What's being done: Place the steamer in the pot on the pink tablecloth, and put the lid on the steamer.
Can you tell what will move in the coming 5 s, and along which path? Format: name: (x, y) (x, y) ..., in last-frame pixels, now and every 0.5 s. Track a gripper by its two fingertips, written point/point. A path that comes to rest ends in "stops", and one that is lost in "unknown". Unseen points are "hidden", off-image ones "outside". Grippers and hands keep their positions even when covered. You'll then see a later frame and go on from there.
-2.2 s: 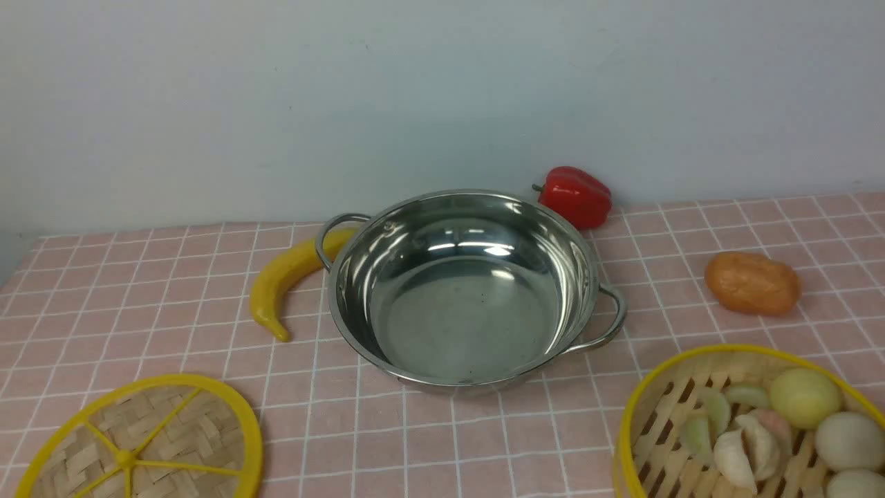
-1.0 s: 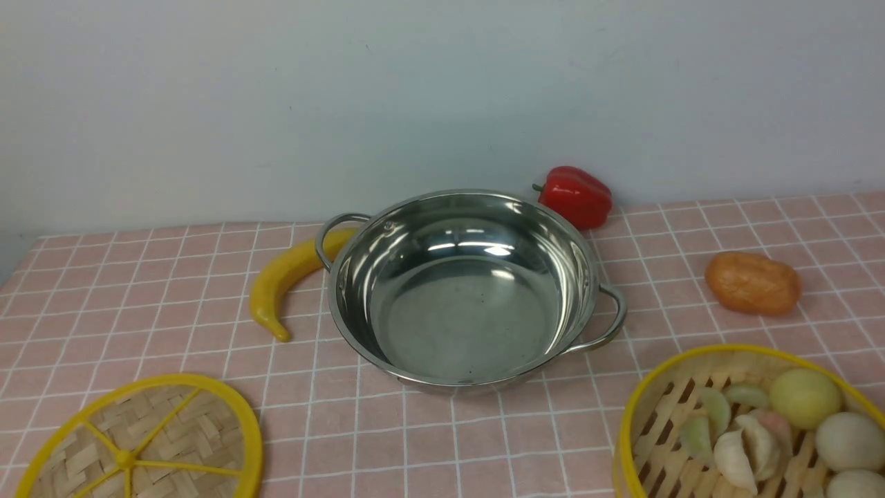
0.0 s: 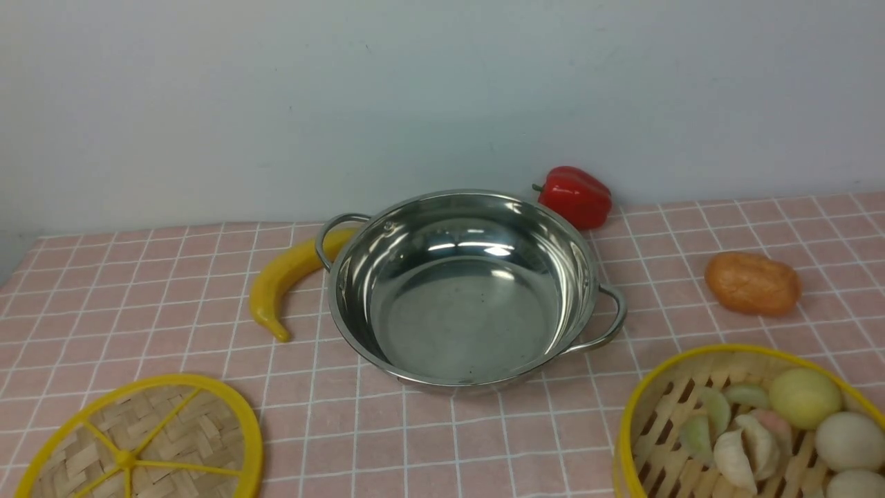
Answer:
yellow-rimmed bamboo steamer with dumplings: (761, 457) (761, 457) (761, 457) (761, 457) (752, 396) (671, 278) (484, 241) (474, 269) (467, 288) stops
robot's right gripper: outside outside outside/(674, 495) outside (699, 456)/(707, 450) (637, 360)/(641, 352) (462, 328)/(464, 320) (464, 365)/(466, 357) (466, 367)/(468, 351) (465, 365)/(470, 331) (462, 356)/(469, 321)

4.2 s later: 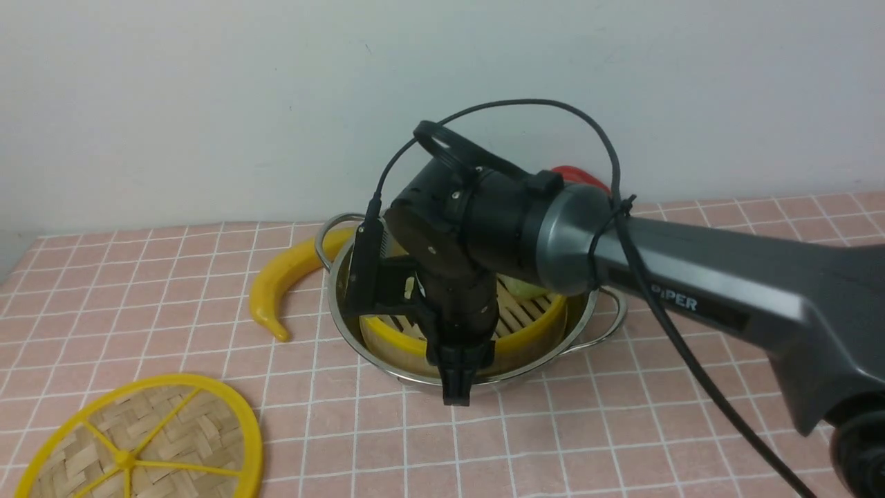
robot's right gripper: (464, 367)/(468, 338) (464, 360)/(470, 325) (456, 362)/(464, 323) (455, 346)/(473, 290) (418, 173)/(418, 173) (465, 202)/(468, 201) outside outside outside outside outside

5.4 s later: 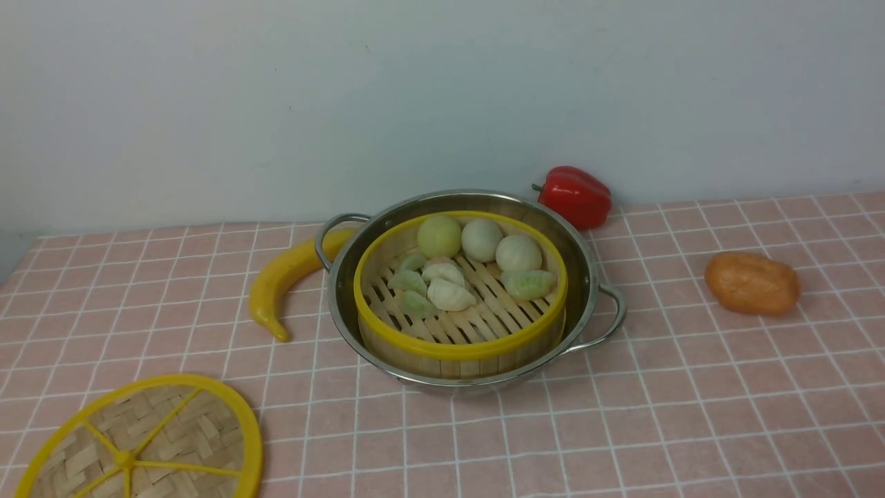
yellow-rimmed woven bamboo lid: (135, 469) (135, 469) (135, 469) (135, 469) (144, 345) (247, 266) (409, 270) (450, 261) (459, 264) stops
robot's left gripper: outside outside/(12, 494) (53, 438)/(89, 439) (112, 466)/(143, 466) (107, 408)/(123, 409) (277, 135)/(287, 146) (420, 232)/(422, 245) (437, 221)/(439, 234) (453, 219)/(455, 233) (457, 235)/(460, 248) (431, 196)/(449, 231)

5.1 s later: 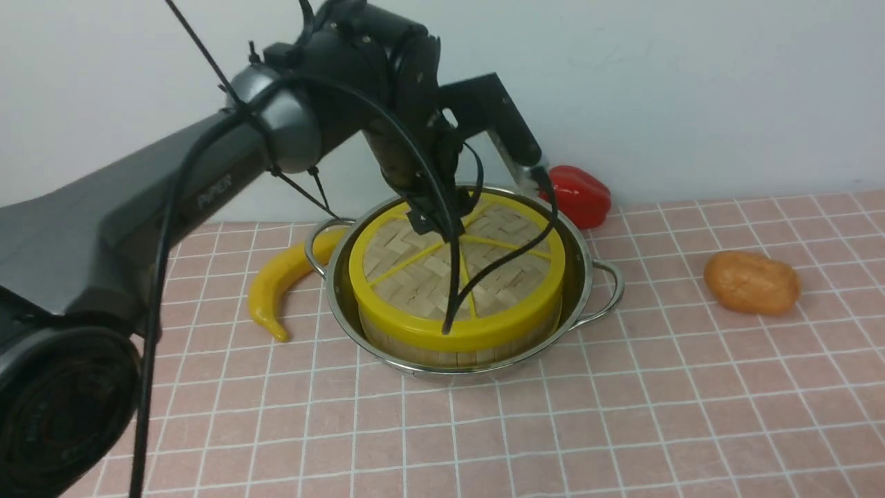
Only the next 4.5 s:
robot's left gripper: (421, 174)/(446, 223) outside outside (78, 286)/(85, 287) (32, 491)/(45, 491) outside outside stops

